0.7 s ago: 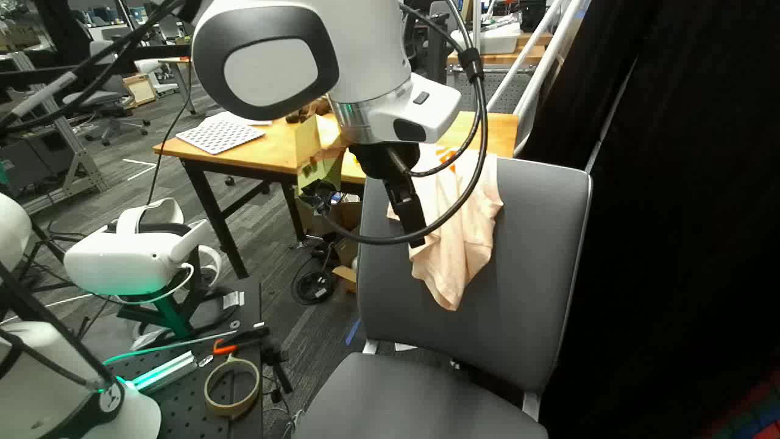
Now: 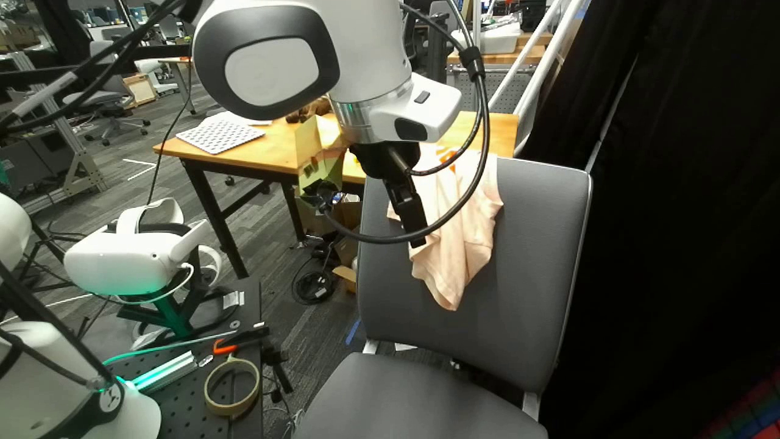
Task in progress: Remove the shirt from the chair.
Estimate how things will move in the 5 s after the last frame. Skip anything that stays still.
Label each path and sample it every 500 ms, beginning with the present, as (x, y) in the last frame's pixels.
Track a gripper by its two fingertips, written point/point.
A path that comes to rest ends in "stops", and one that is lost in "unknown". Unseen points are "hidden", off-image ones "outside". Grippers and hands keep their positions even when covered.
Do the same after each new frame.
peach shirt: (447, 217) (447, 217) (447, 217) (448, 217) (451, 218) (449, 218) (446, 220) (445, 216) (452, 207) (464, 213) (460, 207)
gripper: (419, 244)/(402, 205) (451, 199)/(416, 175) (452, 162)/(410, 151) (462, 198)/(425, 192) (456, 202)/(441, 200) (454, 200)/(447, 200) (447, 198)/(440, 201) (449, 186)/(443, 190) (449, 159)/(444, 163) (473, 173)/(461, 180) (473, 181)/(464, 187)

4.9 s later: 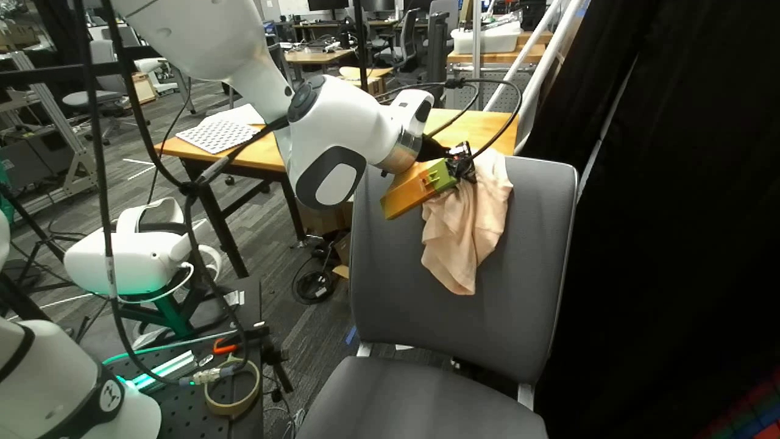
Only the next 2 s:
peach shirt: (466, 216) (428, 150) (383, 103) (337, 118) (331, 146)
gripper: (474, 179)/(461, 186) (451, 117)/(447, 122) (373, 23)/(371, 30) (330, 70)/(328, 74) (334, 78)/(331, 91)

